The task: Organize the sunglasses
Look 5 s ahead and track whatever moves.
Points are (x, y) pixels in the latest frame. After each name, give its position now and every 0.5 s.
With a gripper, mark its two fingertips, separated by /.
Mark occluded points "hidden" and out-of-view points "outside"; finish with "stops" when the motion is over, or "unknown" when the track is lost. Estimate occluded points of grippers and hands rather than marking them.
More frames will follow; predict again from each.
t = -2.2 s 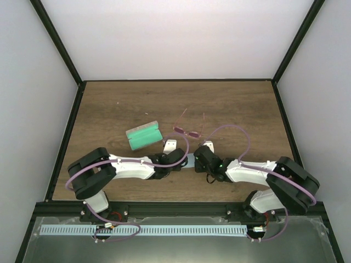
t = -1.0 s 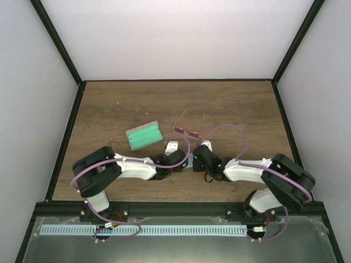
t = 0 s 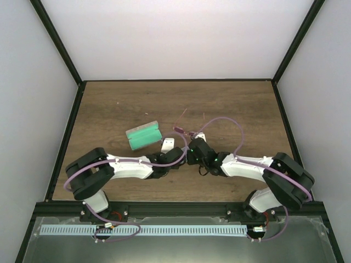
light blue cleaning cloth: (184, 156) (172, 147) (159, 138) (148, 134) (147, 136) (147, 139) (146, 140) stops
robot's left gripper: (171, 155)/(172, 155) (164, 147)/(164, 147) (148, 141)/(148, 140) (136, 138)/(136, 138) (135, 138)/(136, 138) (136, 140)/(136, 140) (134, 140)/(134, 140) (133, 140)/(133, 140) (132, 142)/(132, 142) (131, 142)/(133, 141) (127, 143)/(137, 139)
robot's right gripper: (191, 151)/(191, 151) (178, 145)/(178, 145) (163, 134)/(163, 134) (154, 128)/(154, 128) (155, 129)/(155, 129) (155, 131)/(155, 131) (156, 133)/(156, 133) (156, 135)/(156, 135) stops

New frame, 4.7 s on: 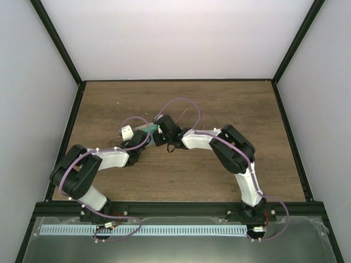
robot's left gripper: (129, 143)/(134, 140) (126, 143)/(139, 138) (126, 143)/(138, 138) (132, 137)/(133, 137) (139, 138)/(139, 138) (144, 136)/(145, 135) (144, 135)/(149, 134) (176, 136)/(181, 136) (180, 133)/(188, 132) (174, 133)/(182, 133) (177, 129)/(184, 128)
robot's right gripper: (154, 136)/(157, 135) (154, 135)/(157, 134) (152, 136)/(157, 134) (152, 135)/(152, 135) (151, 135)/(151, 135) (156, 135)/(156, 135) (174, 128)/(177, 128) (211, 121)/(218, 123) (207, 112)/(213, 114) (202, 114)/(207, 116) (198, 116)/(202, 117)

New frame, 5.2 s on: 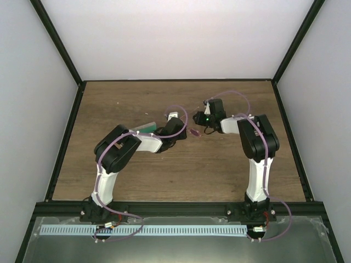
robot's left gripper: (178, 129)/(185, 128) (178, 129)/(185, 128) (176, 130)/(183, 129) (174, 132)/(181, 132) (178, 132)/(182, 132) (185, 134)/(189, 134) (187, 136)/(191, 136) (187, 135)/(191, 135) (180, 140)/(186, 140) (175, 140)/(181, 140) (161, 138)/(173, 138)
robot's right gripper: (193, 118)/(198, 119) (186, 122)/(189, 123) (187, 121)/(192, 122) (190, 100)/(197, 102) (209, 106)/(212, 107) (206, 113)/(209, 113) (203, 118)/(205, 119) (202, 125)/(203, 126) (201, 131)/(206, 132) (188, 116)/(201, 116) (180, 127)/(195, 124)

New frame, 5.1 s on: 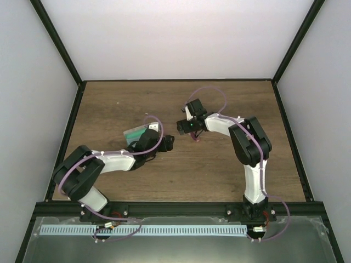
light blue cleaning cloth: (141, 141) (141, 141) (141, 141) (141, 141) (141, 141) (142, 141) (143, 141) (144, 141) (151, 136) (159, 130) (159, 130)
green-lined glasses case: (142, 137) (142, 137) (142, 137) (142, 137) (142, 137) (142, 137) (142, 137) (143, 136) (150, 132) (156, 127) (157, 126)
pink sunglasses: (191, 130) (191, 130) (192, 130) (195, 129) (191, 127) (185, 126) stops
robot's left gripper: (160, 139)/(174, 138) (159, 137)/(176, 136) (159, 137)/(176, 136) (159, 138)/(176, 138) (145, 137)/(162, 134) (119, 146)/(135, 137) (123, 148)/(135, 142) (129, 150)/(137, 146) (138, 148)/(145, 144) (151, 144)/(162, 139) (145, 143)/(161, 139)
robot's right gripper: (179, 129)/(194, 125) (185, 130)/(195, 127) (189, 129)/(193, 129) (191, 130)/(195, 130) (187, 124)/(192, 124) (180, 124)/(184, 124) (181, 126)/(185, 126) (182, 126)/(186, 126) stops

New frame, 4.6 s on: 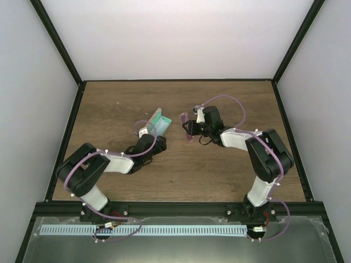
pink sunglasses: (186, 128) (186, 128) (183, 127) (180, 124) (180, 124) (177, 122) (167, 120) (162, 124) stops
robot's left gripper: (152, 145)/(165, 139) (141, 142)/(156, 137) (122, 130)/(137, 123) (121, 128)/(135, 120) (132, 127)/(144, 120) (135, 129)/(147, 123) (133, 129)/(145, 123) stops
robot's right gripper: (184, 125)/(188, 125) (183, 126)/(187, 126) (177, 123)/(180, 125) (176, 122)/(178, 123) (176, 122)/(178, 123) (174, 119)/(176, 121) (163, 117)/(166, 119) (161, 120)/(164, 123) (160, 120)/(165, 123) (164, 121)/(170, 122) (164, 124)/(165, 124)

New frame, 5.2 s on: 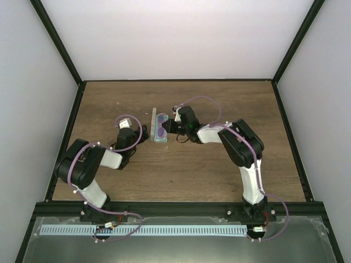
robot's right gripper: (163, 125)/(163, 125) (162, 126)/(163, 127) (163, 126)/(164, 127) (170, 114)/(171, 114) (166, 115)/(168, 115) (162, 118)/(164, 119) (163, 119)/(166, 120) (166, 125)/(169, 126) (163, 133)/(166, 133) (163, 134)/(167, 133) (164, 133)/(170, 133)

